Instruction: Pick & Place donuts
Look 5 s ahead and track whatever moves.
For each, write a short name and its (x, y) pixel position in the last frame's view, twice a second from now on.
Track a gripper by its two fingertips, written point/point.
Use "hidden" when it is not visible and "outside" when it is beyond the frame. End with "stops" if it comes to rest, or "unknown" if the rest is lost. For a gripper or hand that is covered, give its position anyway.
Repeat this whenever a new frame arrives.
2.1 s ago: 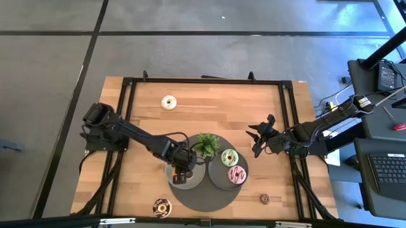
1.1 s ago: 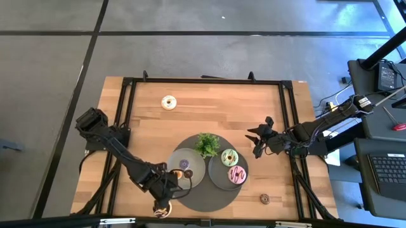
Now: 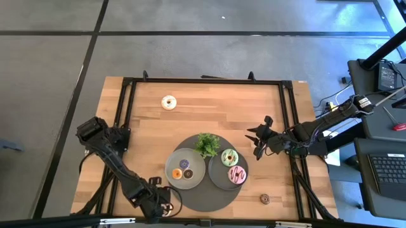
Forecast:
large chocolate donut with white drizzle: (162, 208) (163, 208) (178, 205) (207, 181) (216, 172) stops
robot's left gripper: (162, 200)/(161, 207) (163, 200)/(163, 204) (171, 203)/(171, 204) (210, 172)/(210, 172) (216, 167)/(216, 167) (217, 167)/(218, 167) (217, 166)/(218, 166) (217, 167)/(218, 169) (217, 166)/(218, 170) (213, 165)/(214, 170) (179, 130)/(181, 136)

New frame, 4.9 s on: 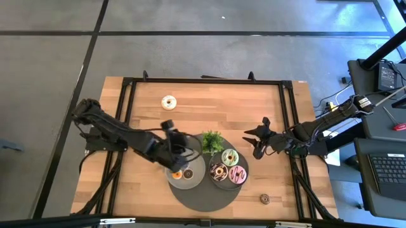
white frosted donut: (169, 103) (169, 103) (169, 103) (169, 103) (169, 103) (170, 104) (176, 107) (186, 112) (189, 117) (192, 119) (192, 119)
robot's left gripper: (186, 134)/(188, 139) (162, 126)/(165, 130) (168, 114)/(169, 118) (169, 98)/(171, 101) (172, 101)/(175, 103) (172, 103)/(173, 105) (178, 108)/(179, 109) (189, 119)/(189, 119) (192, 123)/(192, 123) (195, 126)/(195, 126) (195, 126)/(195, 126)
robot's right gripper: (243, 138)/(244, 133) (240, 134)/(241, 129) (239, 122)/(241, 117) (241, 110)/(244, 105) (242, 107)/(245, 103) (242, 107)/(245, 103) (240, 104)/(243, 99) (224, 108)/(226, 103) (202, 116)/(204, 105) (196, 122)/(199, 110) (195, 122)/(197, 113)

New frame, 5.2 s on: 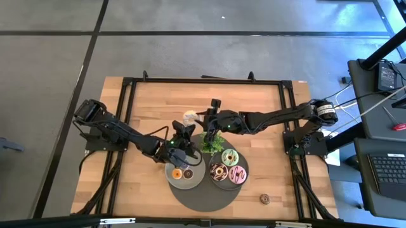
white frosted donut: (192, 119) (191, 119) (207, 135) (223, 152) (229, 163) (229, 166) stops
robot's left gripper: (195, 126)/(195, 126) (195, 126)/(196, 127) (192, 125)/(194, 131) (177, 118)/(180, 125) stops
robot's right gripper: (195, 120)/(197, 114) (196, 118)/(196, 117) (199, 116)/(199, 115) (221, 139)/(221, 138) (231, 164)/(231, 163) (232, 163)/(232, 162) (233, 163)/(233, 162) stops

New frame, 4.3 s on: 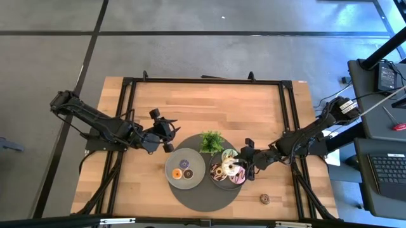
small brown donut: (265, 199) (265, 199) (265, 199) (265, 199) (265, 199) (265, 199) (265, 199) (265, 199) (265, 199) (263, 197) (252, 185)
robot's right gripper: (234, 164)/(234, 159) (234, 164)/(234, 159) (234, 163)/(234, 159) (233, 163)/(234, 156) (241, 171)/(239, 162) (260, 184)/(257, 174) (265, 191)/(264, 181) (266, 196)/(266, 186) (265, 199)/(265, 189) (268, 198)/(268, 194) (254, 182)/(254, 181)

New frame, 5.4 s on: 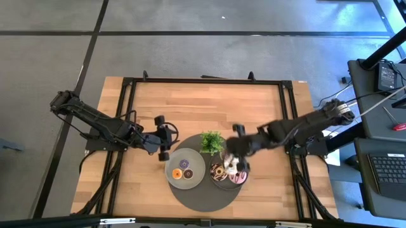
small brown donut: (226, 156) (204, 129) (187, 110) (188, 119) stops
robot's left gripper: (178, 133)/(179, 140) (178, 134)/(179, 141) (167, 135)/(170, 141) (162, 133)/(165, 139) (162, 133)/(165, 139) (162, 130)/(165, 135) (163, 125)/(167, 130) (176, 124)/(179, 129) (189, 117)/(191, 121) (186, 112)/(189, 116) (185, 113)/(188, 117)
robot's right gripper: (227, 154)/(226, 152) (207, 99)/(208, 98) (187, 110)/(187, 109) (189, 119)/(189, 118) (190, 120)/(190, 119) (188, 122)/(189, 116) (192, 110)/(193, 103) (216, 111)/(218, 103) (236, 120)/(238, 113) (233, 111)/(235, 104) (229, 112)/(232, 105)

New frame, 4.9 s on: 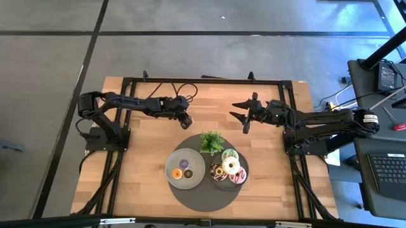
small brown donut: (188, 119) (188, 119) (188, 119) (187, 119) (181, 149) (183, 167) (183, 169) stops
robot's left gripper: (185, 113)/(188, 116) (185, 116)/(188, 119) (186, 116)/(189, 119) (186, 117)/(186, 118) (182, 142)/(182, 143) (183, 166)/(183, 167) stops

